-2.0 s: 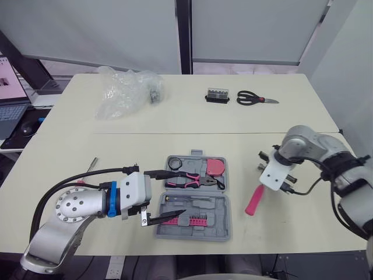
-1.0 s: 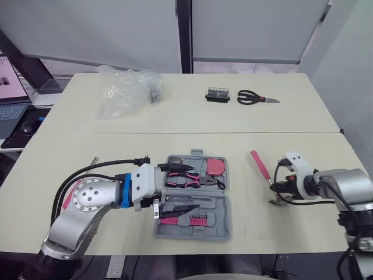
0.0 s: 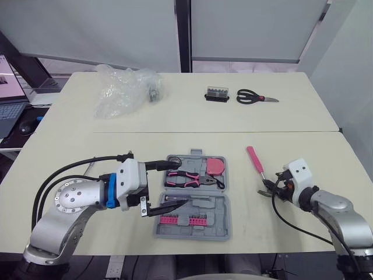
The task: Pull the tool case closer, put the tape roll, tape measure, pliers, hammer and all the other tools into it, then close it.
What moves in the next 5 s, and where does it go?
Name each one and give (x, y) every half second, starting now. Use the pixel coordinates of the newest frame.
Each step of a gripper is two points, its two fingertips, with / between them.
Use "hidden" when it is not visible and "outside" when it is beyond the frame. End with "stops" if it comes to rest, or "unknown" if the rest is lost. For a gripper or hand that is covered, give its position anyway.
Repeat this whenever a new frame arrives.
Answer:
pink-handled hammer: (261, 173) (261, 173) (262, 172) (258, 170) (231, 181) (206, 194) (195, 208) (195, 206) (193, 208) stops
left gripper: (182, 165)/(189, 201) (183, 166)/(190, 202) (185, 162)/(191, 201) (171, 164)/(177, 202) (146, 175)/(151, 211) (129, 188)/(132, 223) (137, 201)/(134, 239) (140, 203)/(137, 242) (142, 201)/(139, 239) stops
right gripper: (262, 181)/(276, 174) (259, 180)/(269, 176) (263, 178)/(268, 175) (261, 177)/(266, 174) (239, 185)/(241, 181) (218, 196)/(219, 191) (207, 208)/(207, 203) (205, 207)/(205, 202) (201, 207)/(201, 199) (198, 205)/(198, 195) (198, 208)/(198, 205)

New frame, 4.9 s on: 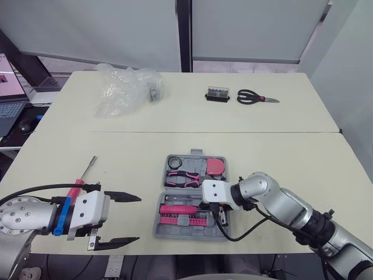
pink-handled screwdriver: (80, 183) (80, 183) (80, 183) (80, 183) (80, 183) (80, 183) (80, 183) (83, 194) (115, 200) (133, 198) (133, 197)
left gripper: (142, 200)/(140, 237) (144, 198)/(143, 235) (89, 180)/(107, 201) (31, 206)/(58, 212) (21, 205)/(49, 205) (40, 190)/(65, 189) (68, 181)/(90, 182) (81, 189)/(91, 191) (119, 193)/(124, 197) (135, 191)/(141, 196) (132, 189)/(141, 197)
right gripper: (198, 208)/(198, 205) (199, 209)/(199, 206) (229, 178)/(230, 175) (280, 196)/(284, 186) (267, 193)/(271, 168) (227, 190)/(226, 158) (224, 198)/(221, 163) (223, 200)/(220, 166) (220, 202)/(218, 168) (217, 205)/(216, 171) (214, 206)/(214, 172)

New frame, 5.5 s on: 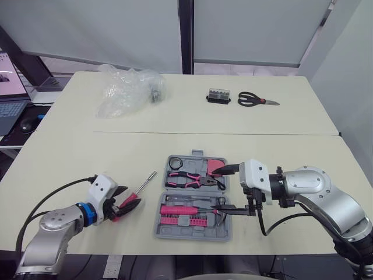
pink-handled screwdriver: (133, 197) (144, 205) (154, 213) (166, 221) (183, 231) (192, 233) (194, 231) stops
left gripper: (128, 187)/(142, 199) (139, 197)/(148, 208) (150, 206)/(155, 217) (162, 216)/(163, 226) (180, 226)/(181, 235) (189, 229)/(190, 237) (191, 227)/(192, 235) (186, 226)/(187, 234) (181, 225)/(182, 232) (182, 228)/(184, 232) (178, 220)/(179, 223)
right gripper: (211, 207)/(212, 173) (223, 211)/(222, 177) (235, 215)/(232, 181) (247, 221)/(241, 186) (258, 234)/(250, 198) (263, 239)/(253, 204) (262, 239)/(253, 204) (259, 238)/(251, 202) (256, 237)/(248, 200) (254, 234)/(247, 198) (248, 225)/(243, 197)

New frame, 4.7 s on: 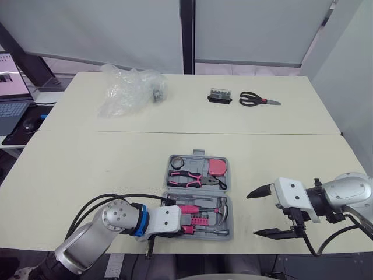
pink-handled hammer: (194, 210) (194, 210) (194, 210) (193, 210) (193, 210) (192, 213) (195, 219) stops
pink-handled screwdriver: (194, 230) (194, 230) (193, 230) (193, 230) (192, 230) (191, 234) (195, 241) stops
grey tool case: (195, 198) (195, 198) (195, 198) (195, 198) (195, 198) (194, 201) (195, 206) stops
left gripper: (184, 229)/(185, 232) (174, 214)/(175, 216) (163, 198)/(165, 200) (160, 188)/(161, 190) (167, 186)/(168, 188) (167, 190)/(168, 192) (167, 198)/(167, 200) (167, 199)/(167, 201) (168, 202)/(169, 204) (177, 217)/(177, 219) (185, 232)/(185, 235)
right gripper: (253, 233)/(246, 197) (245, 219)/(241, 196) (238, 206)/(237, 196) (231, 197)/(232, 195) (226, 196)/(227, 194) (222, 197)/(222, 195) (223, 200)/(224, 198) (223, 201)/(224, 199) (224, 202)/(225, 200) (231, 203)/(231, 201) (237, 204)/(237, 202)

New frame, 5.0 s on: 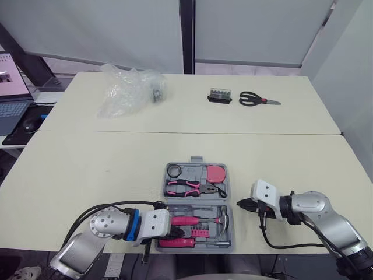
grey tool case: (195, 208) (195, 208) (196, 208) (194, 207) (192, 207) (191, 208) (192, 214) (192, 230) stops
left gripper: (185, 232)/(185, 235) (188, 231)/(189, 234) (190, 232)/(191, 235) (189, 233)/(189, 236) (187, 235)/(188, 237) (186, 235)/(187, 238) (157, 244)/(158, 247) (125, 232)/(126, 235) (138, 231)/(139, 234) (151, 230)/(152, 233) (154, 228)/(155, 231)
right gripper: (237, 204)/(237, 202) (237, 200)/(238, 197) (224, 180)/(237, 171) (212, 177)/(225, 171) (201, 175)/(214, 171) (202, 183)/(213, 162) (211, 199)/(213, 172) (254, 239)/(244, 205) (244, 231)/(238, 211) (234, 224)/(233, 218) (232, 221)/(232, 218)

